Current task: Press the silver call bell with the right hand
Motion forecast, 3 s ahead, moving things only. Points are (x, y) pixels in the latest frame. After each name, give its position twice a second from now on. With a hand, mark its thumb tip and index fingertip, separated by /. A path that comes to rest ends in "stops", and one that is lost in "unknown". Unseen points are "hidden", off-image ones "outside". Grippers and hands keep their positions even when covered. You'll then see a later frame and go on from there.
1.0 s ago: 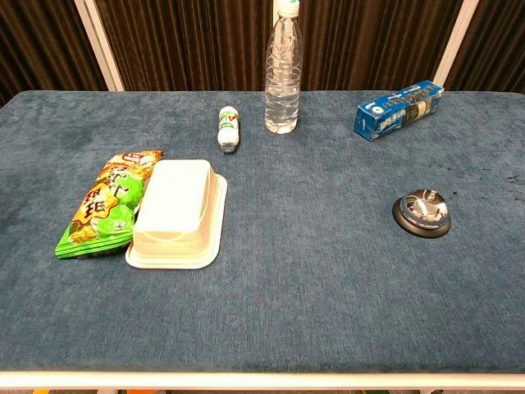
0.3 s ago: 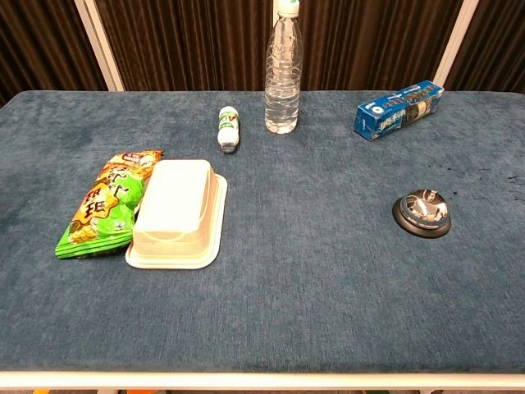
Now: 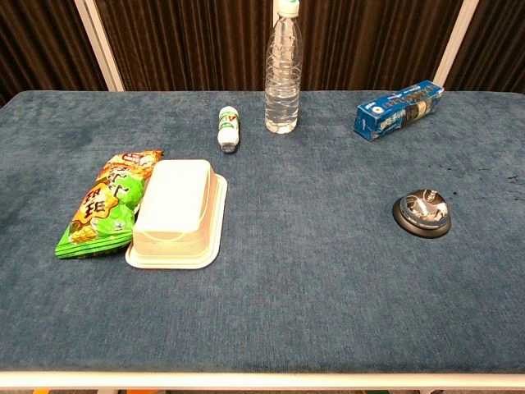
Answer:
right robot hand: outside (519, 209)/(470, 184) (492, 207)/(444, 176) (481, 220)/(431, 189) (479, 221)/(430, 191) (516, 166)/(471, 129) outside

